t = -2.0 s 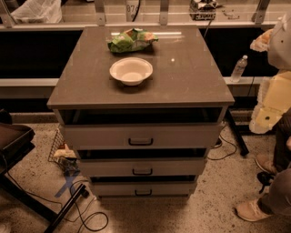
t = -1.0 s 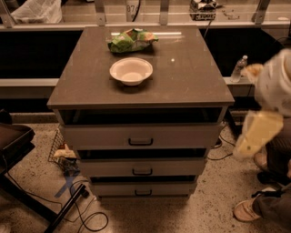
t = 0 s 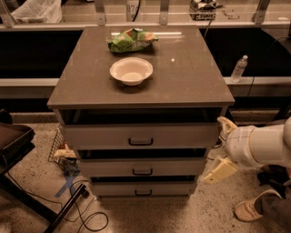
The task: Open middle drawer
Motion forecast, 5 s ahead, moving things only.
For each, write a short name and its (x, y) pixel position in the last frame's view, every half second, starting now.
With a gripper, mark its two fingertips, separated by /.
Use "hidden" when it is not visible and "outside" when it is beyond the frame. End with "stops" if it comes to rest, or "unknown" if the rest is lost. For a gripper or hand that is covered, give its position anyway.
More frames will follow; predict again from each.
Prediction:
robot gripper: (218, 119)/(204, 181) (218, 117)/(193, 171) (217, 119)/(191, 171) (213, 128)/(189, 180) (205, 139)/(188, 191) (197, 147)/(188, 197) (191, 152)/(187, 201) (189, 151)/(186, 198) (183, 149)/(181, 191) (181, 154)/(180, 189) (180, 156)/(181, 185)

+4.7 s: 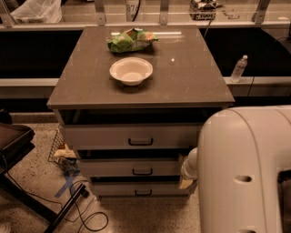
robot gripper: (180, 155)/(180, 188) (181, 157)/(182, 184) (182, 159)/(183, 180) (183, 160)/(185, 178) (183, 160)/(185, 178) (183, 161)/(184, 178) (184, 162)/(184, 178) (184, 162)/(184, 178) (184, 158)/(186, 188) (185, 155)/(187, 198) (184, 158)/(185, 194)

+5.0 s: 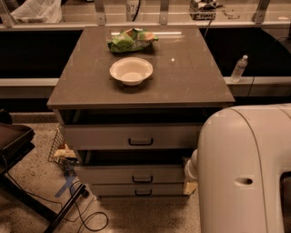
grey drawer with black handle: (141, 171) (141, 172) (141, 174) (141, 175) (141, 177) (141, 178) (141, 178) (141, 178) (141, 178) (141, 178) (141, 181)
robot gripper: (184, 158)/(185, 194) (180, 165)/(181, 189) (177, 169)/(178, 188) (177, 172)/(179, 190) (180, 176)/(181, 194) (181, 180)/(182, 197) (181, 180)/(182, 197) (181, 180)/(182, 199) (181, 178)/(182, 210) (181, 179)/(180, 217) (181, 187)/(180, 216)

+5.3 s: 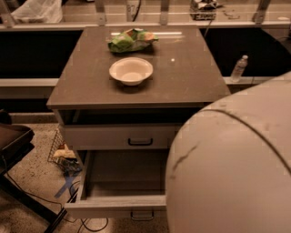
grey drawer with black handle: (141, 185) (141, 185) (141, 185) (141, 185) (141, 185) (141, 183) (141, 177) (141, 175) (141, 176) (141, 177) (141, 179)
robot gripper: (181, 193)/(182, 218) (182, 189)/(184, 220) (184, 183)/(186, 221) (186, 177)/(188, 220) (187, 171)/(191, 220) (188, 180)/(189, 208) (186, 177)/(186, 192) (186, 175)/(185, 189) (186, 175)/(185, 190) (186, 177)/(186, 192) (186, 183)/(187, 198)

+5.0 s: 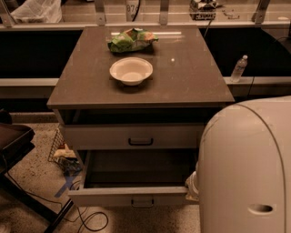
robot gripper: (186, 183)/(187, 198) (186, 186)/(187, 201) (186, 189)/(187, 204) (186, 191)/(187, 207) (185, 190)/(186, 208) (185, 181)/(189, 220) (186, 172)/(191, 226) (188, 165)/(193, 214) (189, 163)/(194, 198) (189, 164)/(193, 180) (188, 164)/(191, 175)

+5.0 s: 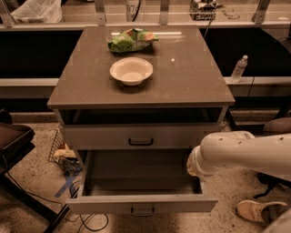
grey drawer with black handle: (141, 183) (141, 183) (141, 183) (141, 183) (141, 183) (141, 185) (141, 189) (141, 193) (140, 195) stops
robot gripper: (188, 164)/(191, 175) (187, 167)/(190, 177) (185, 171)/(187, 180) (185, 176)/(188, 185) (188, 183)/(191, 191) (189, 189)/(192, 198) (190, 198)/(193, 207) (190, 209)/(193, 218) (186, 218)/(191, 227) (186, 223)/(190, 231) (186, 223)/(190, 231)

